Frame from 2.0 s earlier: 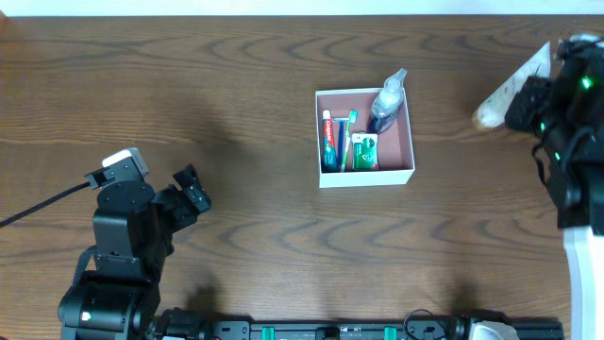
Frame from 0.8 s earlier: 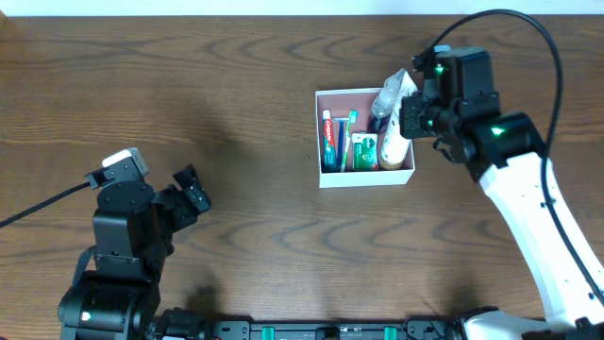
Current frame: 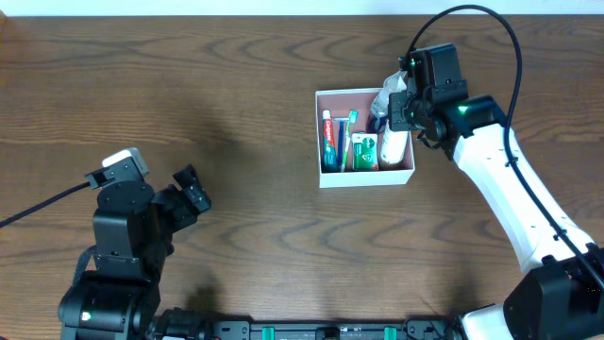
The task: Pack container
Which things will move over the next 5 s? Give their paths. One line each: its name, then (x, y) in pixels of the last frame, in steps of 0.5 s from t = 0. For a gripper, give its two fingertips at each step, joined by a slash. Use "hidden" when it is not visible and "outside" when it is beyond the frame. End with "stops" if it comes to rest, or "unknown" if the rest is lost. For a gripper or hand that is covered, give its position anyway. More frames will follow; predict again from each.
white lotion tube: (396, 121) (396, 121) (396, 121) (401, 125) (401, 125) (401, 128) (402, 132) (400, 137) stops
robot's right gripper: (402, 105)/(402, 105) (402, 106)/(403, 105) (399, 106)/(406, 105) (411, 104)/(411, 104) (411, 105)/(411, 105) (410, 102)/(410, 102) (405, 112)/(412, 112) (394, 114)/(417, 113) (436, 81)/(477, 83) (569, 134)/outside (545, 159)/(584, 201)

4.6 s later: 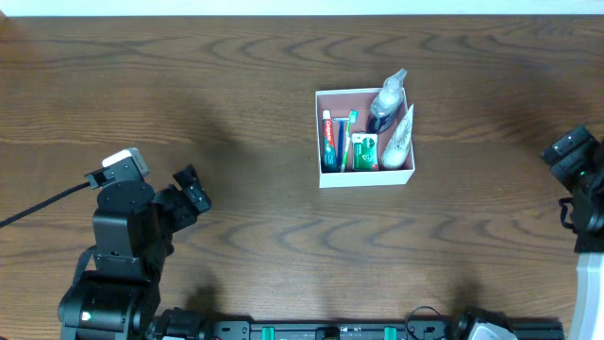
robot's left gripper: (141, 188)/(192, 167) (141, 188)/(192, 167) (141, 188)/(192, 167) (140, 197)/(190, 175) (136, 206)/(185, 191) (176, 182)/(221, 183) (177, 185)/(226, 189) (174, 189)/(223, 193) stops
robot's right gripper: (570, 141)/outside (542, 161)/(580, 201) (533, 165)/(571, 203) stops

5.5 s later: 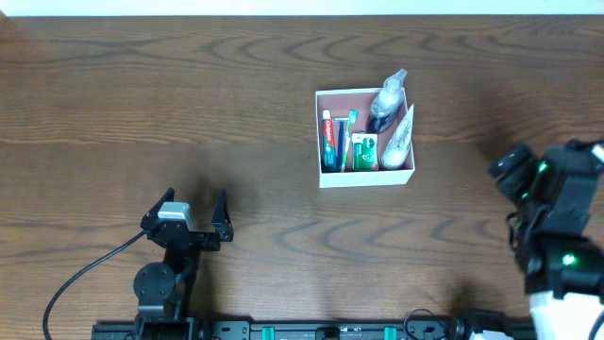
robot's right gripper: (513, 147)/(554, 184) (468, 178)/(506, 200) (461, 186)/(506, 198) (467, 188)/(511, 201) (466, 183)/(512, 194) (461, 185)/(508, 194) stops

